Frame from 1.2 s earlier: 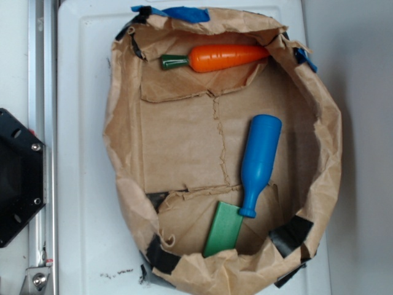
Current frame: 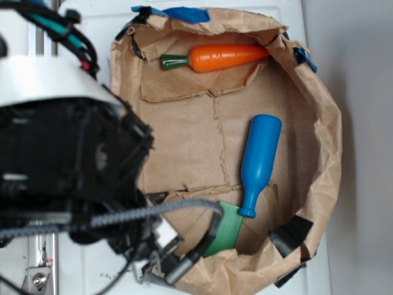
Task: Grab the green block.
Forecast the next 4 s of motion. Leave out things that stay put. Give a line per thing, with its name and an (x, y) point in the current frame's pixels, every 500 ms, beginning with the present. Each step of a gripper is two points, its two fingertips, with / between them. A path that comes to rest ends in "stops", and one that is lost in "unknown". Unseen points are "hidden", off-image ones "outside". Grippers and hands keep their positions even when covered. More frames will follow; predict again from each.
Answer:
blue plastic bottle: (259, 161) (259, 161) (259, 161) (259, 161) (259, 161) (259, 161) (259, 161) (255, 158) (250, 155)
robot's right gripper: (105, 153)/(160, 215) (163, 130)/(221, 176) (196, 135)/(252, 174) (189, 138)/(237, 173) (185, 178)/(234, 208) (197, 203)/(248, 228) (203, 206)/(253, 227) (204, 204)/(250, 226) (206, 205)/(242, 226)

